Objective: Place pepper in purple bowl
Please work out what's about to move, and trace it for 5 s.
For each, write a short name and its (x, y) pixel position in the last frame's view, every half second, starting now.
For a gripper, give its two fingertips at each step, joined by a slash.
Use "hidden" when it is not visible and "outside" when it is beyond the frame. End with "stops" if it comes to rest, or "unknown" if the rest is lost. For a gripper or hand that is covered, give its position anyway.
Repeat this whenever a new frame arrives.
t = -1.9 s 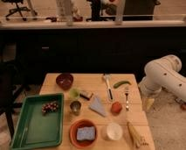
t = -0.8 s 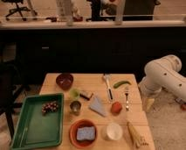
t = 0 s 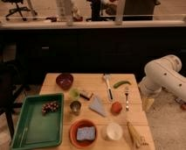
robot's right gripper: (144, 109)/(138, 88) (137, 104)/(133, 83) (128, 97)/(124, 78) (127, 93)/(123, 75) (126, 93)/(122, 75) (125, 91)/(122, 73) (120, 87)/(116, 69) (115, 84)/(110, 68) (116, 85)/(111, 69) (117, 86)/(113, 71) (119, 88)/(115, 73)

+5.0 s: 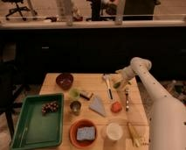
green pepper: (121, 84) (121, 84) (120, 83) (120, 82) (120, 81) (116, 77) (110, 74) (105, 73) (104, 73) (100, 72) (88, 70)
robot's right gripper: (119, 88)/(115, 73) (121, 89)/(117, 74) (119, 87)/(117, 78) (118, 82)/(117, 81) (118, 81)/(117, 80) (116, 77)/(115, 76) (108, 74)/(108, 73) (102, 73)/(102, 72) (102, 73)/(102, 72) (100, 72)/(100, 71) (87, 70)/(87, 69)

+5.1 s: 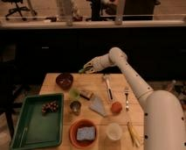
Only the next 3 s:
green pepper: (86, 69) (78, 71) (71, 72) (66, 74) (64, 76) stops
robot's right gripper: (85, 69)/(85, 68) (76, 70)/(76, 70) (69, 72)/(68, 72) (65, 75)/(64, 74) (63, 76)/(63, 75) (65, 78)/(61, 74) (68, 81)/(58, 70)

